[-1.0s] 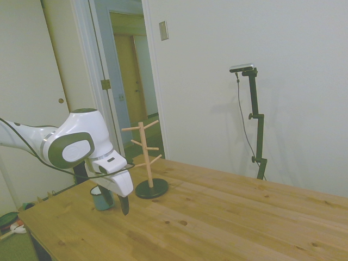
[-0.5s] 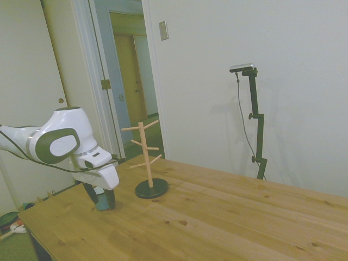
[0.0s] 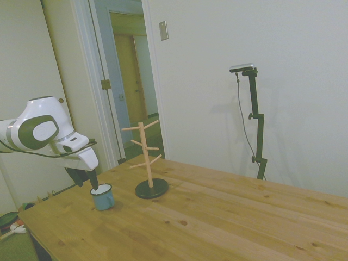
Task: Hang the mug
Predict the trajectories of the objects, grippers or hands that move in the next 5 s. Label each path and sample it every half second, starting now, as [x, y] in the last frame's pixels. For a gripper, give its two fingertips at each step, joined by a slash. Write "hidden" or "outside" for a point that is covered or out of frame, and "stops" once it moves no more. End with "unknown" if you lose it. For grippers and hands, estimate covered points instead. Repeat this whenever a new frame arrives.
blue enamel mug: [102, 197] [102, 197] [102, 197] [102, 197] [104, 198] [107, 197] [107, 188] [108, 179] [110, 171] [114, 167] [117, 166]
gripper: [96, 187]/[82, 184] [104, 184]/[92, 180] [100, 190]/[89, 185] [104, 192]/[93, 188] [103, 193]/[97, 190] [102, 194]/[99, 193] [107, 190]/[107, 190] [104, 176]/[104, 176] [107, 169]/[107, 169] [110, 166]/[110, 166] [113, 165]/[113, 165]

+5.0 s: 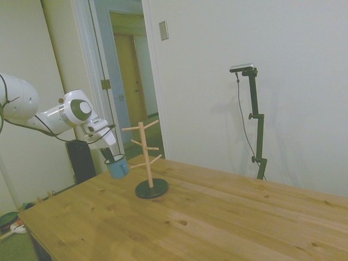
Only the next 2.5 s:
blue enamel mug: [117, 166] [119, 166] [124, 164] [126, 163] [128, 163] [130, 164]
gripper: [113, 165]/[113, 165] [116, 163]/[116, 163] [120, 161]/[120, 161] [123, 161]/[123, 161] [124, 160]/[124, 160] [127, 161]/[127, 161]

